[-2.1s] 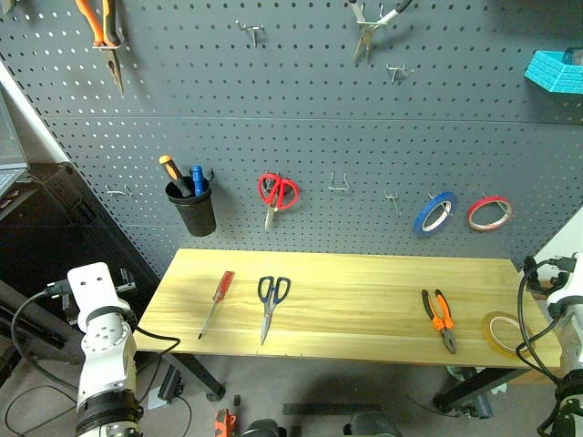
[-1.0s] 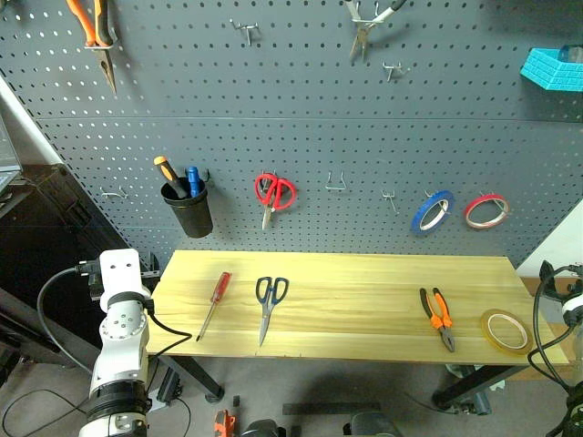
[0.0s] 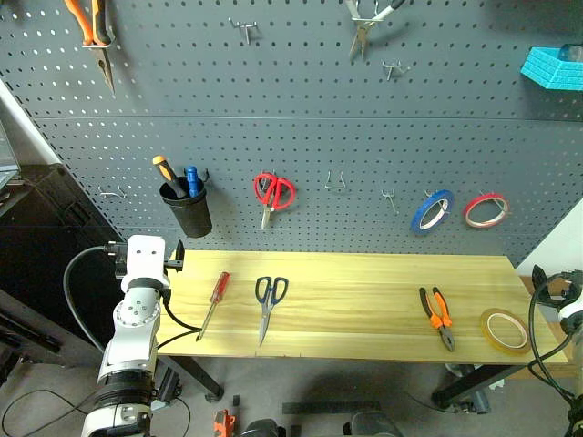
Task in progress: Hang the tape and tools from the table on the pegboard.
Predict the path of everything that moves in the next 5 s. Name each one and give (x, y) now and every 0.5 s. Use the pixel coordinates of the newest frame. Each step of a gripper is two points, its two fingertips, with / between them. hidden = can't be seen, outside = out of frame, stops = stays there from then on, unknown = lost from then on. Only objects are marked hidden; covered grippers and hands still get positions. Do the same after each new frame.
yellow tape roll: (507, 332) (508, 327) (508, 311) (503, 297) (501, 294) (488, 275) (436, 217) (418, 193) (401, 170) (393, 157) (392, 158)
orange and black pliers: (438, 318) (439, 308) (441, 296) (441, 286) (440, 284) (442, 281) (436, 278) stops
blue scissors: (269, 305) (267, 297) (263, 286) (257, 279) (256, 276) (255, 275) (251, 275) stops
red screwdriver: (215, 302) (212, 293) (204, 283) (198, 276) (194, 274) (194, 272) (189, 272) stops
left gripper: (131, 246)/(180, 239) (185, 240)/(231, 251) (283, 247)/(308, 279) (337, 252)/(353, 296) (348, 250)/(359, 297) (337, 238)/(351, 283) (315, 207)/(339, 247) (314, 207)/(337, 246) (313, 206)/(336, 245) (320, 217)/(340, 258) (324, 221)/(342, 263)
right gripper: (578, 268)/(535, 265) (526, 286)/(482, 291) (510, 291)/(470, 296) (508, 295)/(476, 299) (497, 293)/(484, 296) (480, 280)/(472, 285) (418, 240)/(406, 251) (433, 249)/(410, 257) (448, 259)/(414, 264) (455, 273)/(419, 277) (452, 276)/(425, 279)

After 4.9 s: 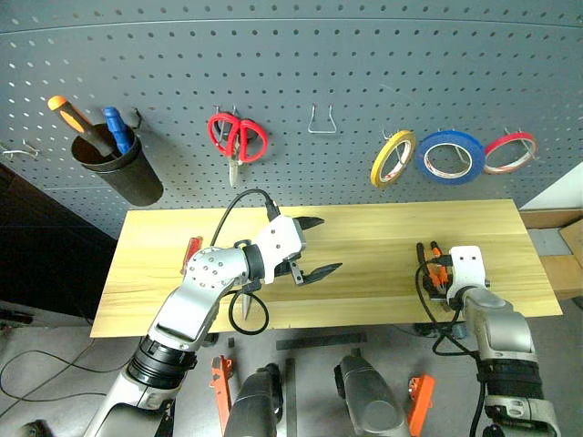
yellow tape roll: (393, 158) (391, 158) (382, 156) (379, 154) (376, 153) (373, 151) (371, 150) (371, 150) (373, 151) (380, 152) (390, 154)
orange and black pliers: (434, 276) (437, 275) (403, 263) (367, 173) (332, 83) (317, 44) (311, 48) (302, 75) (305, 98) (313, 106) (326, 106)
red screwdriver: (187, 271) (187, 271) (180, 274) hidden hidden hidden hidden (174, 275) (176, 274) (180, 271) (188, 266)
left gripper: (324, 220)/(343, 263) (323, 221)/(342, 264) (281, 217)/(306, 249) (262, 208)/(292, 235) (243, 198)/(279, 220) (236, 194)/(275, 213) (239, 190)/(278, 211) (241, 188)/(280, 208) (240, 187)/(279, 208) (234, 219)/(270, 236) (215, 294)/(249, 300)
right gripper: (455, 278)/(424, 280) (443, 271)/(430, 272) (407, 250)/(394, 252) (367, 167)/(353, 167) (327, 83)/(312, 82) (310, 44)/(294, 44) (303, 46)/(287, 44) (299, 73)/(281, 74) (317, 101)/(282, 107) (341, 149)/(301, 163) (318, 220)/(294, 253)

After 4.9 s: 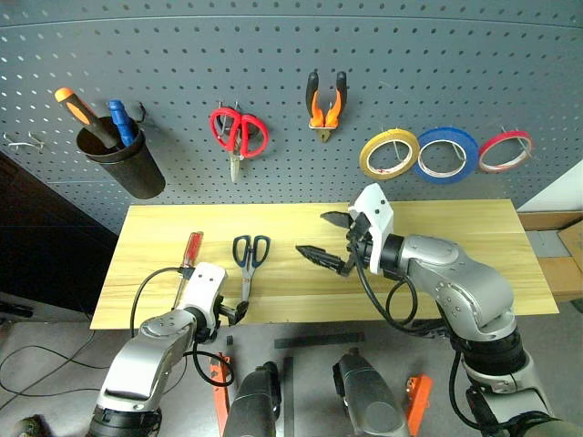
blue scissors: (250, 269) (251, 269) (258, 261) (260, 247) (254, 198) (235, 150) (238, 160) (237, 152) (243, 150) stops
red screwdriver: (188, 266) (189, 265) (189, 265) (189, 265) (190, 265) hidden hidden (186, 267) (189, 265) (186, 266) (175, 196)
left gripper: (211, 296)/(247, 303) (231, 285)/(260, 287) (246, 276)/(257, 278) (249, 262)/(256, 265) (245, 213)/(254, 217) (232, 170)/(243, 174) (228, 189)/(244, 192) (187, 227)/(227, 231) (163, 254)/(201, 256) (177, 258)/(194, 260) (171, 189)/(185, 192)
right gripper: (321, 215)/(295, 247) (310, 241)/(290, 280) (314, 241)/(292, 277) (329, 222)/(304, 260) (344, 200)/(319, 243) (348, 193)/(321, 235) (346, 194)/(320, 235) (341, 206)/(315, 244) (315, 212)/(287, 246) (307, 214)/(279, 248) (309, 202)/(283, 241)

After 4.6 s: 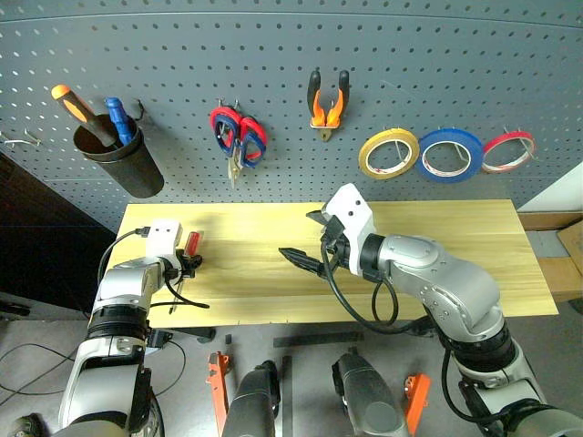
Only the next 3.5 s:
yellow tape roll: (389, 153) (393, 154) (397, 155) (399, 155) (397, 155) (393, 154) (394, 155) (372, 175)
orange and black pliers: (327, 105) (333, 105) (339, 105) (338, 105) (337, 105) (330, 105) (335, 106) (317, 136)
blue scissors: (239, 149) (244, 148) (250, 147) (248, 147) (247, 147) (241, 148) (247, 147) (244, 171)
red screwdriver: (185, 267) (173, 179) (161, 90) (125, 38) (104, 52) (120, 117) hidden (149, 168)
left gripper: (181, 258)/(194, 259) (168, 172)/(183, 175) (156, 87)/(173, 90) (109, 9)/(132, 10) (89, 32)/(113, 31) (51, 36)/(104, 33) (95, 0)/(180, 3) (237, 145)/(281, 164)
right gripper: (306, 214)/(279, 249) (309, 199)/(285, 239) (313, 183)/(290, 229) (311, 169)/(288, 218) (307, 149)/(283, 199) (310, 145)/(285, 196) (323, 146)/(301, 195) (385, 192)/(355, 225)

